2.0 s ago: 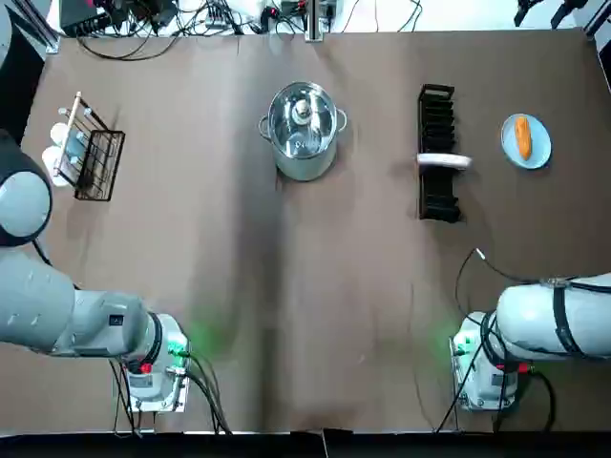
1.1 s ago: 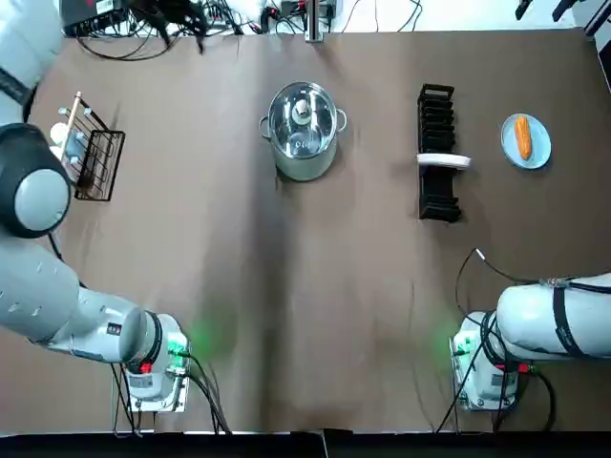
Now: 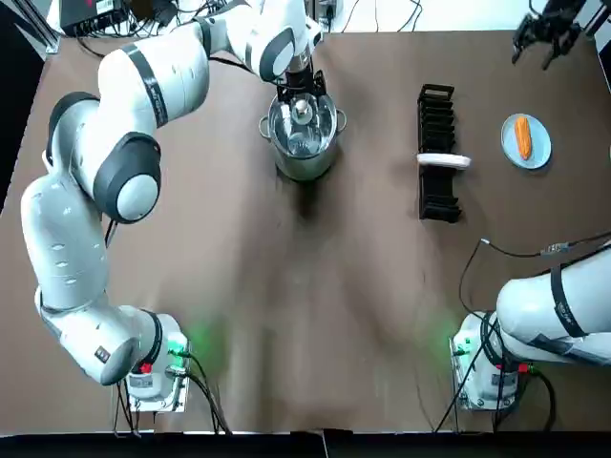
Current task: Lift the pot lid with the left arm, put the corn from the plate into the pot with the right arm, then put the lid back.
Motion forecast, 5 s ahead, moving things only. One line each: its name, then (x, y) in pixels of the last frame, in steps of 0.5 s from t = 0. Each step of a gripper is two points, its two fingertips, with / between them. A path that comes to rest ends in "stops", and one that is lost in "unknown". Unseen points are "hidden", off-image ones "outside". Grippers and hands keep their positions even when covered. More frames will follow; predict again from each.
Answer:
glass pot lid: (303, 119) (303, 119) (303, 119) (302, 119) (298, 111) (294, 104) (277, 91) (222, 64) (181, 64) (167, 75) (165, 79)
orange corn cob: (523, 137) (523, 137) (523, 137) (523, 137) (523, 135) (523, 133) (518, 122) (499, 87) (453, 69) (393, 84) (336, 109)
left gripper: (287, 111)/(319, 108) (288, 114)/(318, 111) (291, 115)/(315, 112) (293, 115)/(312, 112) (289, 107)/(307, 104) (286, 99)/(302, 96) (269, 85)/(284, 82) (213, 56)/(229, 53) (170, 56)/(185, 53) (155, 66)/(171, 63) (153, 71)/(170, 68)
right gripper: (513, 63)/(544, 69) (514, 105)/(539, 109) (514, 124)/(536, 126) (515, 139)/(534, 141) (516, 135)/(532, 136) (517, 131)/(531, 132) (512, 119)/(525, 119) (493, 86)/(506, 84) (447, 67)/(461, 64) (385, 79)/(400, 77) (329, 104)/(343, 104)

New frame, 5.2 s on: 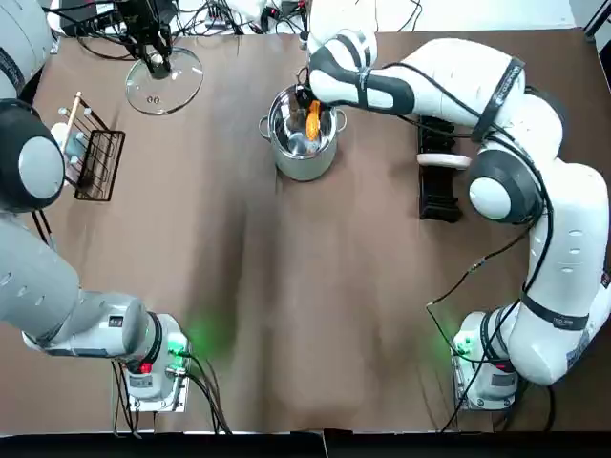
glass pot lid: (164, 81) (165, 83) (165, 84) (165, 85) (165, 85) (166, 84) (177, 79) (223, 77) (269, 96) (287, 107) (295, 113)
orange corn cob: (313, 119) (305, 126) (304, 131) stops
left gripper: (153, 73)/(169, 70) (153, 74)/(169, 71) (153, 75)/(169, 73) (154, 76)/(170, 73) (154, 76)/(170, 73) (155, 76)/(171, 73) (166, 72)/(182, 69) (211, 70)/(228, 67) (259, 90)/(276, 87) (279, 102)/(295, 99) (288, 110)/(303, 107)
right gripper: (306, 114)/(321, 114) (298, 120)/(312, 122) (297, 125)/(311, 126) (296, 129)/(311, 131) (291, 127)/(314, 130) (290, 117)/(316, 121) (295, 95)/(323, 98) (336, 69)/(363, 71) (395, 40)/(423, 37) (434, 26)/(466, 23) (467, 19)/(500, 18)

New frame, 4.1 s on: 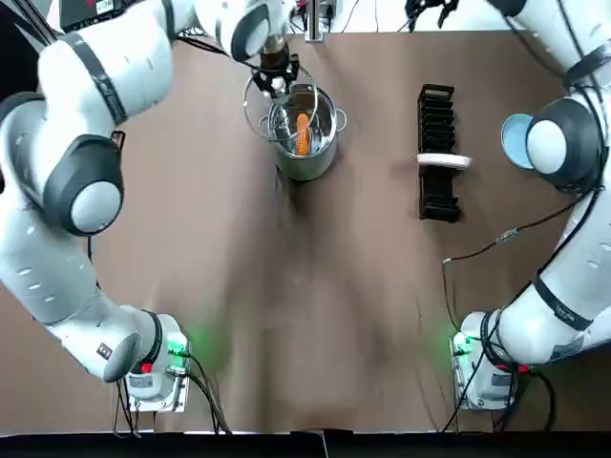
glass pot lid: (281, 102) (289, 109) (297, 115) (303, 119) stops
left gripper: (272, 96)/(288, 94) (281, 104)/(297, 101) (290, 112)/(306, 109) (296, 117)/(312, 114) (296, 117)/(312, 114) (292, 115)/(315, 111) (278, 101)/(305, 96) (260, 82)/(289, 75) (242, 63)/(273, 54) (202, 46)/(235, 43) (156, 33)/(191, 34)
right gripper: (411, 32)/(440, 28) (443, 24)/(475, 22) (476, 17)/(510, 16) (501, 12)/(537, 12) (507, 21)/(544, 20) (513, 20)/(551, 20) outside outside outside outside (532, 8)/(572, 8)

